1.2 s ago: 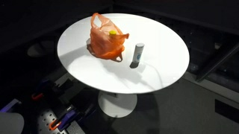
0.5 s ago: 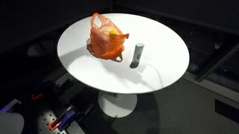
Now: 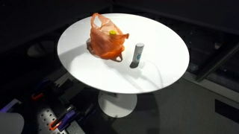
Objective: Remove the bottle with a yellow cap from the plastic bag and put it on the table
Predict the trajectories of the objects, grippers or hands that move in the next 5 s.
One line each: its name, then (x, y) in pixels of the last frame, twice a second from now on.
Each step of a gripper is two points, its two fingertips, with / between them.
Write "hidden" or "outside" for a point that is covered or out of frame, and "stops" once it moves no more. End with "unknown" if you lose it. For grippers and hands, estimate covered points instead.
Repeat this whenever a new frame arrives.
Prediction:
brown bottle with yellow cap: (112, 41) (112, 41) (112, 41) (112, 41) (112, 41) (112, 41) (112, 41) (112, 40) (114, 38) (125, 28) (135, 18)
gripper: outside outside outside (116, 4)/outside (117, 19)/(102, 15) (118, 30)/(104, 25) (118, 32)/(106, 28) (117, 34)/(108, 31) (116, 32)/(110, 30) (119, 17)/(112, 15) (139, 5)/(132, 3)

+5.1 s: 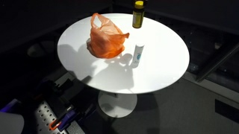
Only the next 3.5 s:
brown bottle with yellow cap: (138, 15) (138, 27) (137, 39) (134, 42) (134, 44) (134, 46) stops
gripper: (144, 6)/(136, 4) (148, 24)/(141, 21) (143, 34)/(137, 30) (139, 36)/(133, 32) (139, 39)/(133, 36) (142, 36)/(130, 30) (140, 22)/(124, 16) (137, 12)/(119, 7)

